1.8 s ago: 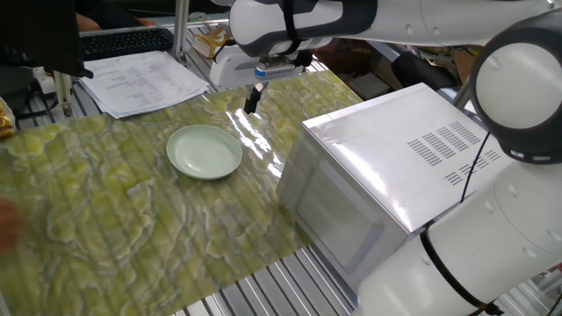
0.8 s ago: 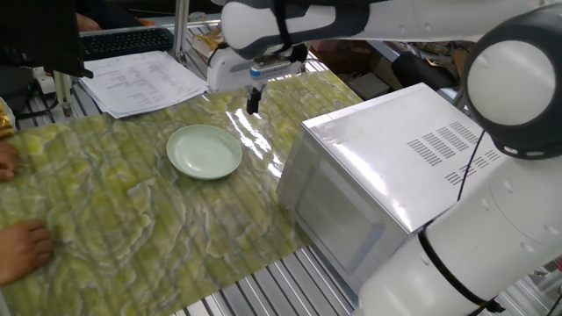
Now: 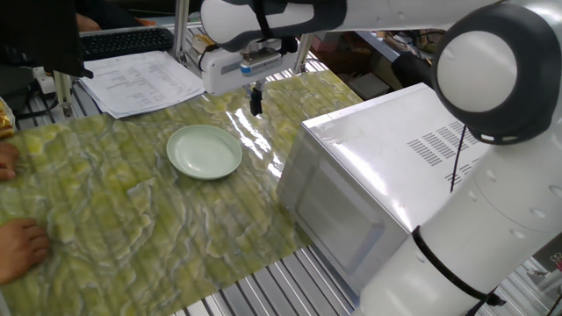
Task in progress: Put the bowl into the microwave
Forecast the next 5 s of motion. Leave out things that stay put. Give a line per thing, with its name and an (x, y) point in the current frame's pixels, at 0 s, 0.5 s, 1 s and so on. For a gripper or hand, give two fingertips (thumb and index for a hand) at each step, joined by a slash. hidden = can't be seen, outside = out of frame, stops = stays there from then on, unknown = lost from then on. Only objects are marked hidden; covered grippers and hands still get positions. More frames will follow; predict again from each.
hand on the right: (18, 223)/(36, 222) (2, 209)/(11, 215) (2, 208)/(11, 213) (2, 205)/(11, 210) (2, 204)/(11, 208) (2, 204)/(11, 208) outside outside outside outside outside
gripper: (257, 113)/(257, 113) (259, 113)/(259, 113) (258, 114)/(258, 114) (260, 113)/(260, 113) (260, 112)/(260, 112) (261, 103)/(261, 103) (270, 109)/(270, 109) (275, 112)/(275, 112) (282, 114)/(282, 114) (285, 118)/(285, 118) (289, 119)/(289, 119)

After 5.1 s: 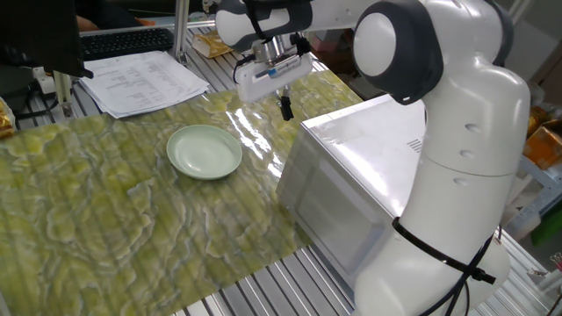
gripper: (289, 119)/(289, 119) (288, 119)/(288, 119) (289, 120)/(289, 120) (298, 124)/(298, 124) (310, 122)/(310, 122) (313, 128)/(313, 128) (309, 126)/(309, 126) stops

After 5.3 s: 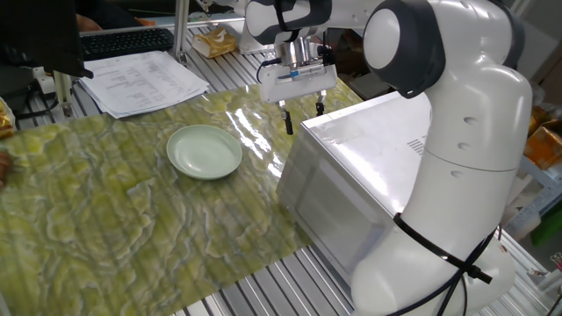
gripper: (310, 129)/(305, 131) (322, 127)/(296, 136) (323, 128)/(298, 138) (326, 128)/(302, 138) (328, 130)/(304, 140) stops

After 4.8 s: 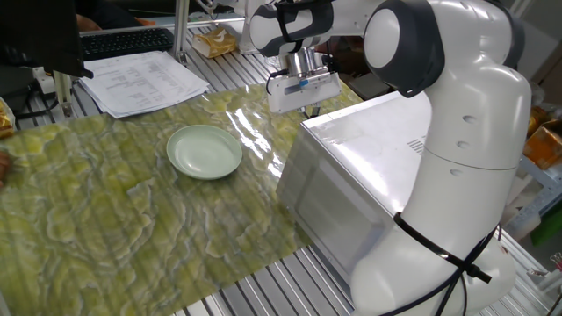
microwave door: (349, 134) (349, 134) (349, 133) (350, 128) (351, 124) stops
gripper: (328, 133)/(304, 143) (326, 134)/(306, 142) (312, 131)/(310, 132) (307, 124)/(305, 125) (304, 115)/(302, 116) (303, 114)/(301, 115) (303, 113)/(301, 114) (303, 113)/(301, 114) (303, 113)/(301, 114) (312, 103)/(288, 113) (308, 81)/(281, 89)

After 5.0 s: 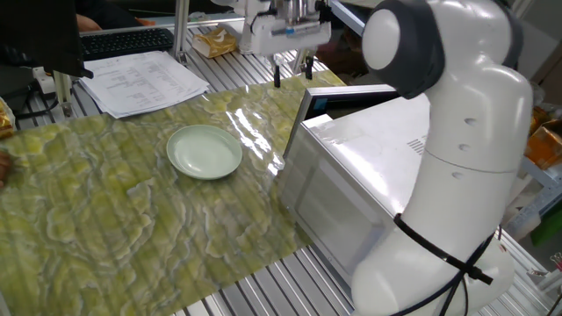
microwave door: (350, 120) (350, 120) (350, 120) (350, 120) (350, 120) (350, 120) (348, 118) (347, 115) (346, 111) (345, 105) (345, 104)
gripper: (308, 80)/(280, 87) (307, 70)/(276, 75) (307, 79)/(273, 82) (307, 85)/(273, 87) (311, 96)/(276, 100) (312, 98)/(278, 104) (312, 97)/(278, 102) (311, 89)/(278, 94) (314, 81)/(283, 85) (318, 70)/(287, 75) (320, 66)/(289, 71)

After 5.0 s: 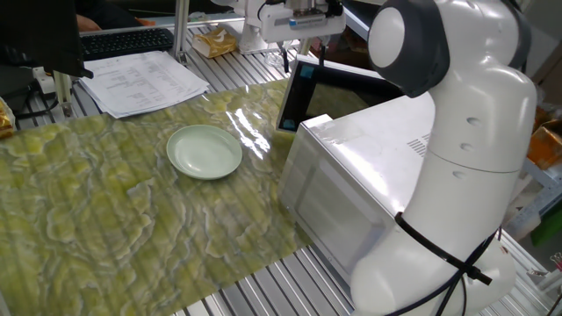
gripper: (320, 66)/(289, 71) (322, 64)/(293, 70) (325, 63)/(296, 70) stops

